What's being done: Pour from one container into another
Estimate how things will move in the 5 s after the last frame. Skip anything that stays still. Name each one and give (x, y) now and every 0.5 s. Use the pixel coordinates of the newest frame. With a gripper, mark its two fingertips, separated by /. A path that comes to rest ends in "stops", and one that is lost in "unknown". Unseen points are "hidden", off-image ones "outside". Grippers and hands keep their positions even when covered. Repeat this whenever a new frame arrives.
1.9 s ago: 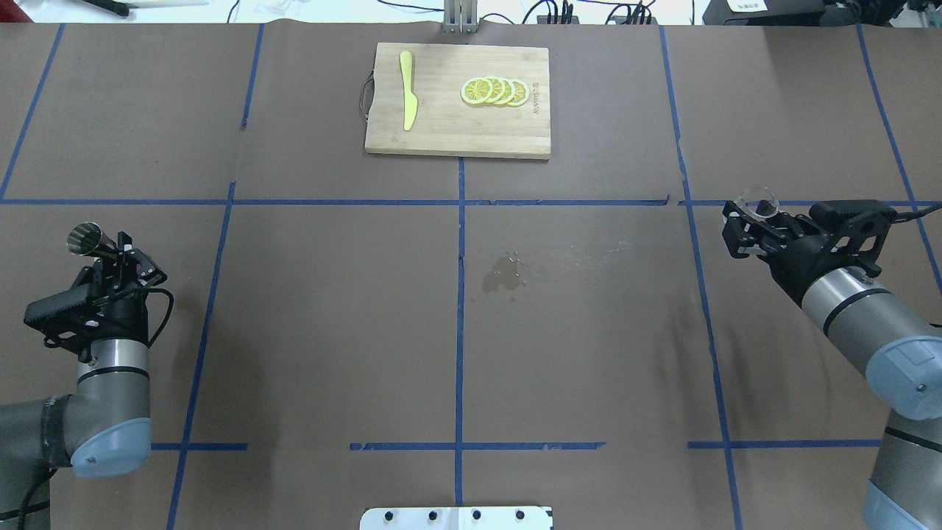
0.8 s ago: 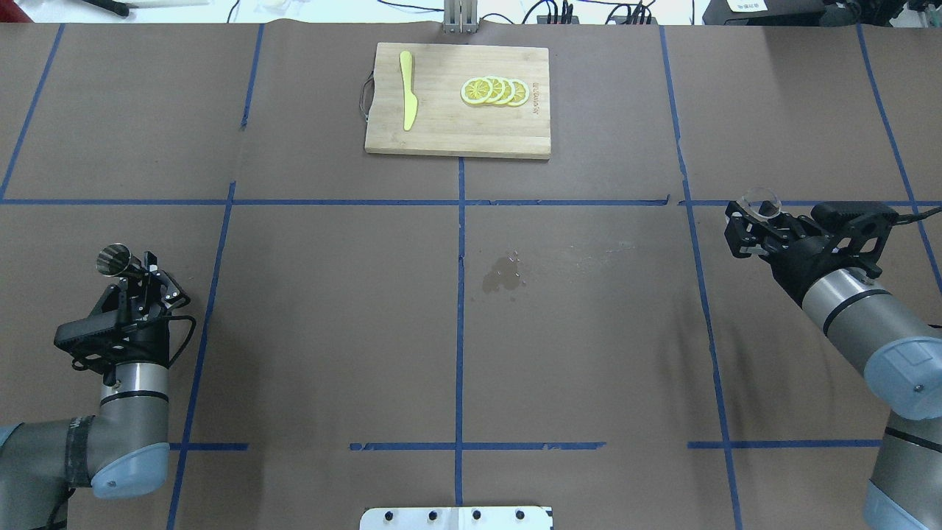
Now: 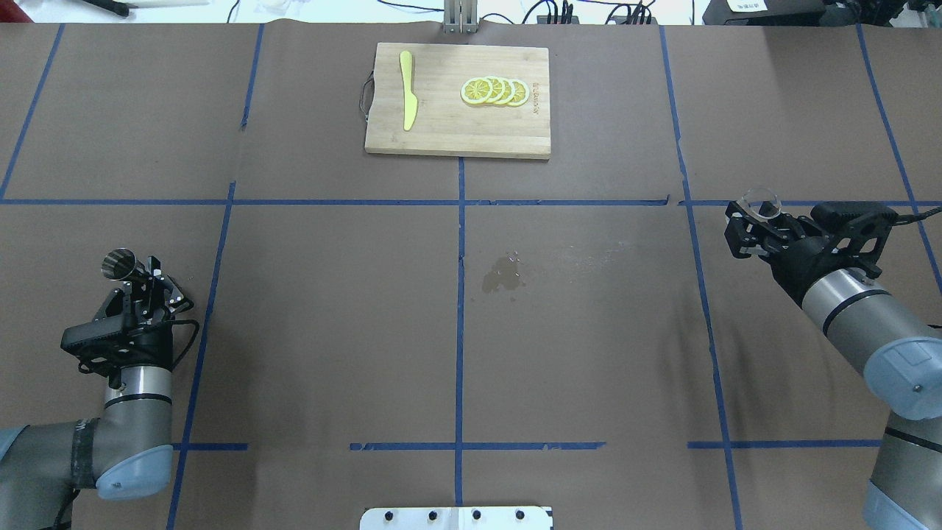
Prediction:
small clear glass cup: (758, 205) (758, 205) (758, 205) (758, 205) (759, 206) (760, 206) (761, 206) (759, 216) (750, 242) (741, 268) (736, 288)
robot's left gripper: (143, 260)/(156, 257) (145, 262)/(160, 258) (146, 263)/(163, 259) (144, 264)/(167, 259) (133, 270)/(180, 258) (128, 275)/(185, 260) (116, 290)/(177, 278) (124, 319)/(188, 311) (131, 340)/(197, 339) (137, 347)/(204, 353) (129, 332)/(197, 343)
robot's right gripper: (729, 206)/(758, 205) (729, 206)/(758, 205) (729, 206)/(758, 206) (729, 206)/(758, 206) (729, 206)/(758, 206) (731, 206)/(760, 206) (731, 206)/(761, 205) (737, 207)/(767, 207) (730, 232)/(759, 231) (715, 266)/(744, 264) (708, 280)/(737, 277)

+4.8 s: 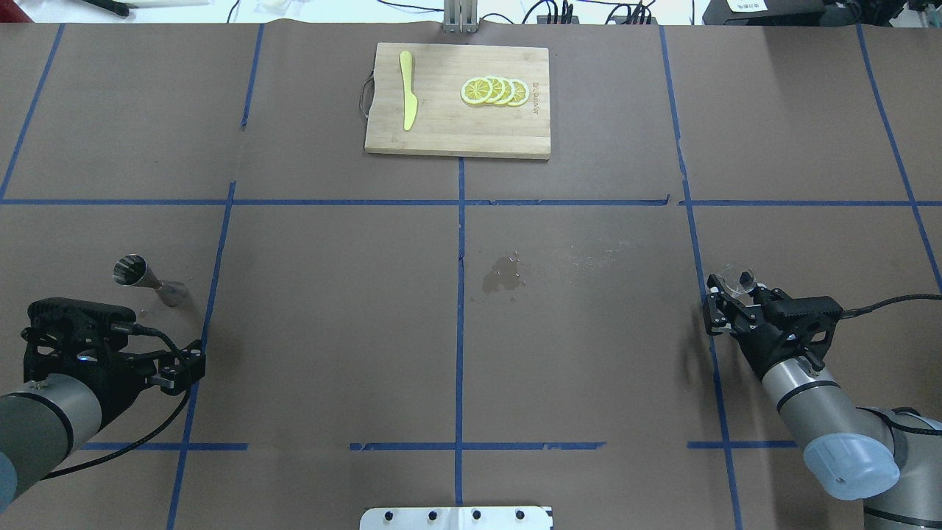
robot's left gripper: (131, 335)/(199, 345) (126, 324)/(195, 336) (122, 316)/(191, 329) (125, 309)/(194, 323) (130, 308)/(197, 322) (110, 291)/(176, 314) (87, 280)/(148, 312) (94, 282)/(152, 316) (46, 221)/(104, 262) (30, 129)/(88, 172) (5, 96)/(58, 133)
robot's right gripper: (709, 277)/(738, 274) (704, 284)/(744, 280) (699, 289)/(752, 284) (699, 292)/(752, 286) (713, 296)/(768, 290) (724, 317)/(778, 308) (731, 342)/(784, 331) (737, 375)/(789, 360) (748, 377)/(803, 365) (787, 330)/(843, 322) (853, 246)/(913, 232)

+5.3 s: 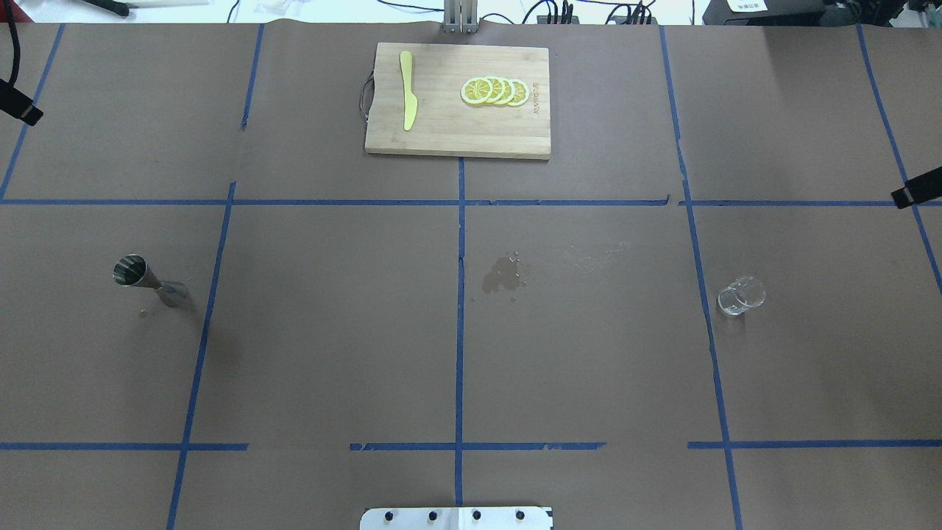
robot's left gripper: outside/(34, 119) outside outside outside outside outside outside outside outside outside outside
robot's right gripper: (895, 202)/outside outside outside outside outside stops

